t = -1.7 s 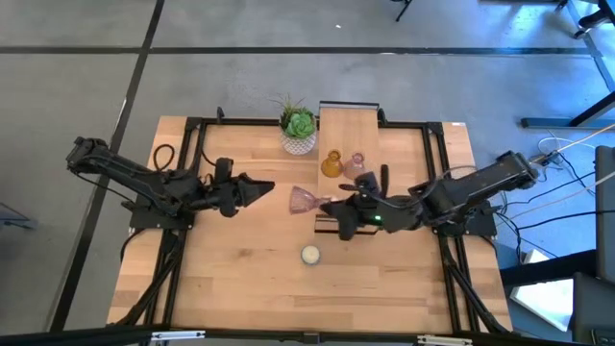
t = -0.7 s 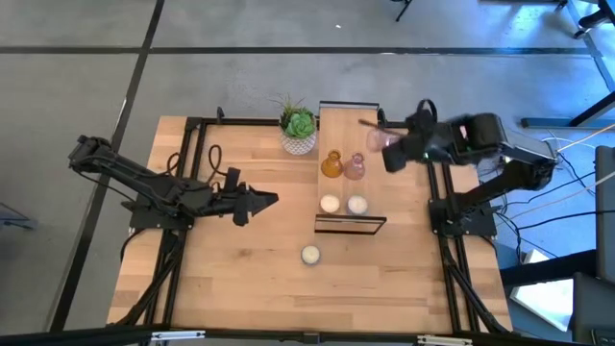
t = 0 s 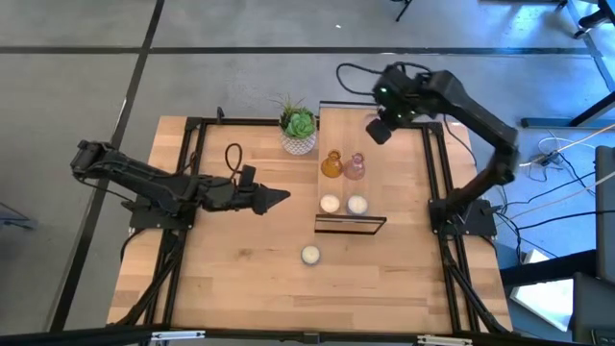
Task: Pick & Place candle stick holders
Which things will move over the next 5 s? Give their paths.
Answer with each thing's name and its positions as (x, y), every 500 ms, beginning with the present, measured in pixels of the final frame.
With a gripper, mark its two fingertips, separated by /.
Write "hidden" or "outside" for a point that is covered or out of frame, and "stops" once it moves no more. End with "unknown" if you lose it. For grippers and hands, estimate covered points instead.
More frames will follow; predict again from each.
pink ribbed glass holder: (374, 120) (369, 121) (365, 123) (366, 128) (368, 132) (367, 133) (366, 135) (366, 135) hidden (366, 138) hidden
robot's right gripper: (384, 122)/(385, 120) (374, 117)/(375, 115) (372, 121)/(373, 120) (376, 132)/(376, 131) (376, 132)/(377, 131) (376, 133)/(376, 131) (372, 134)/(372, 132) (369, 135)/(371, 130) (366, 134)/(368, 128) (353, 127)/(358, 112) (351, 150)/(355, 135)

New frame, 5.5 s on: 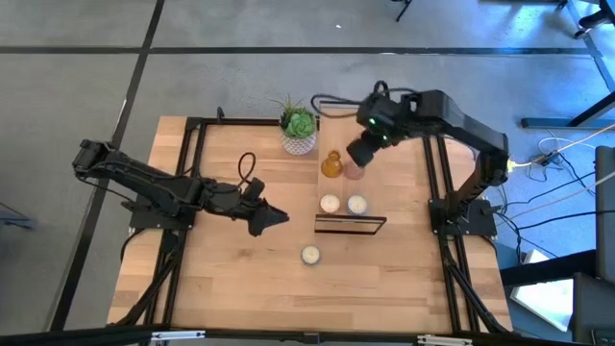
pink ribbed glass holder: hidden hidden (365, 138) (359, 139) (353, 139) stops
robot's left gripper: (288, 215)/(289, 219) (284, 226)/(285, 230) (283, 228)/(284, 232) (283, 229)/(284, 233) (282, 229)/(284, 233) (283, 226)/(285, 230) (273, 253)/(273, 258) (277, 252)/(280, 259) (292, 236)/(300, 245) (287, 270)/(296, 279) (286, 278)/(297, 282)
robot's right gripper: (362, 141)/(363, 140) (387, 123)/(387, 123) (383, 132)/(383, 132) (372, 130)/(372, 130) (365, 135)/(365, 135) (371, 130)/(372, 130) (377, 152)/(377, 152) (396, 225)/(398, 222) (409, 249)/(417, 237) stops

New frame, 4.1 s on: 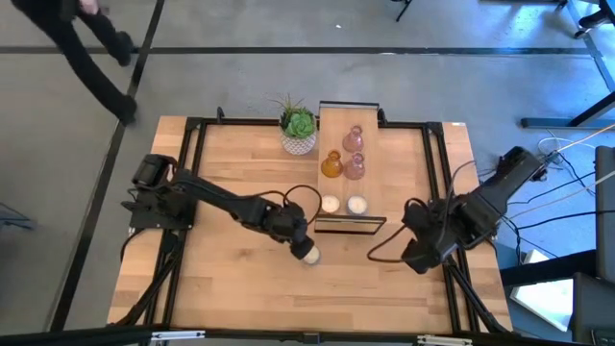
robot's left gripper: (294, 235)/(303, 243) (284, 294)/(293, 302) (286, 269)/(298, 273) (294, 247)/(307, 251) (295, 245)/(306, 250) (296, 252)/(305, 256) (297, 257)/(297, 257) (299, 209)/(299, 209) (303, 125)/(303, 125) (321, 122)/(321, 122) (327, 129)/(327, 129)
robot's right gripper: (410, 250)/(419, 237) (412, 252)/(420, 238) (410, 249)/(417, 235) (404, 244)/(413, 231) (402, 245)/(411, 233) (401, 245)/(410, 232) (400, 245)/(409, 233) (399, 245)/(408, 232) (389, 224)/(400, 213) (381, 192)/(394, 185) (379, 183)/(392, 176)

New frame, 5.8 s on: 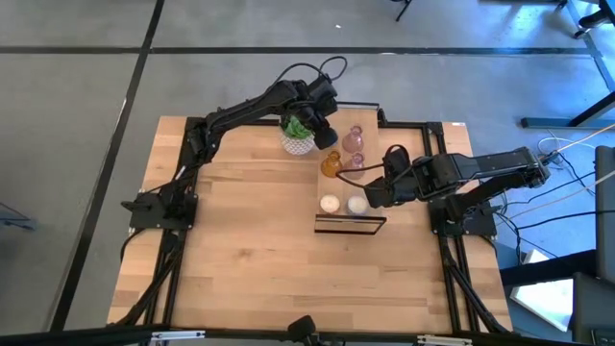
robot's left gripper: (326, 130)/(327, 131) (327, 127)/(330, 132) (327, 124)/(327, 124) (329, 132)/(329, 132) (331, 115)/(331, 115) (340, 111)/(340, 111) (349, 121)/(349, 121) (359, 143)/(359, 143) (365, 153)/(365, 153) stops
robot's right gripper: (375, 183)/(388, 176) (375, 181)/(388, 175) (375, 181)/(388, 175) (375, 181)/(388, 175) (374, 181)/(387, 174) (389, 182)/(395, 170) (417, 190)/(418, 185) (425, 196)/(424, 193) (426, 212)/(425, 211) stops

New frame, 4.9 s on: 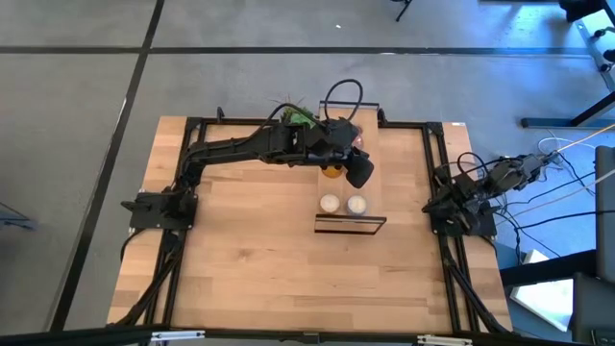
robot's left gripper: (368, 156)/(368, 156) (366, 149)/(366, 149) (366, 161)/(366, 161) (368, 174)/(368, 175) (363, 172)/(363, 172) (362, 172)/(362, 172) (362, 171)/(362, 171) (362, 172)/(362, 172) (366, 182)/(366, 182) (341, 201)/(341, 201) (294, 200)/(294, 200)
robot's right gripper: (423, 212)/(422, 211) (415, 215)/(415, 214) (399, 224)/(399, 223) (386, 205)/(386, 205) (383, 197)/(383, 197) stops

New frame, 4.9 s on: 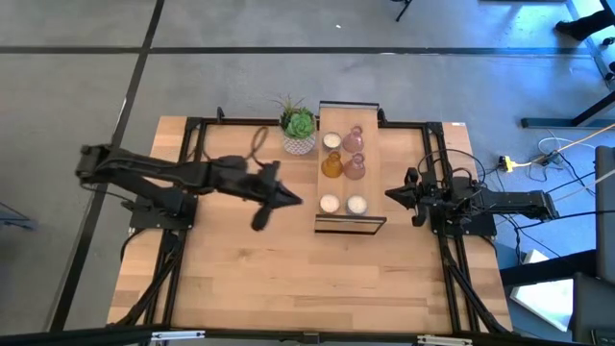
robot's left gripper: (306, 204)/(306, 204) (266, 191)/(266, 191) (254, 189)/(254, 189) (247, 198)/(247, 198) (244, 189)/(244, 189) stops

